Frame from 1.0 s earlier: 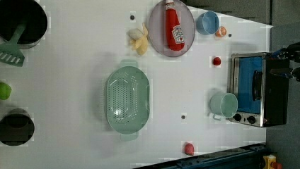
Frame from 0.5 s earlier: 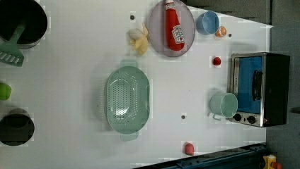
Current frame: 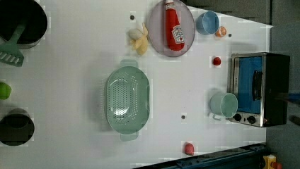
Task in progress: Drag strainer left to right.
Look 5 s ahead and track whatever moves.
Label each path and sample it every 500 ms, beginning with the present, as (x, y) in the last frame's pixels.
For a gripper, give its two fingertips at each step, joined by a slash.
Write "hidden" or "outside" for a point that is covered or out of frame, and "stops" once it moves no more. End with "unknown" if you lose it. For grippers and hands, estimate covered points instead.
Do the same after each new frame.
green oval strainer: (127, 100) (127, 100) (127, 100) (127, 100) (127, 100) (128, 100) (139, 101) (155, 101) (170, 95) (185, 93) (195, 93)
black robot gripper: (274, 97)/(289, 118) (179, 106)/(200, 123) (143, 94)/(155, 117) (126, 95)/(132, 118) (126, 94)/(129, 116) (132, 89)/(134, 111) (143, 90)/(145, 111) (158, 89)/(159, 110) (174, 85)/(175, 105) (188, 83)/(189, 102) (198, 83)/(199, 101)

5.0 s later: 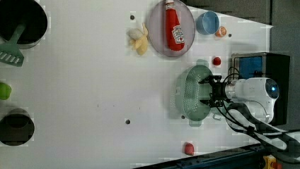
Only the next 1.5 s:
black robot gripper: (198, 83)/(200, 101) (202, 88)/(207, 107) (213, 86)/(221, 105) outside

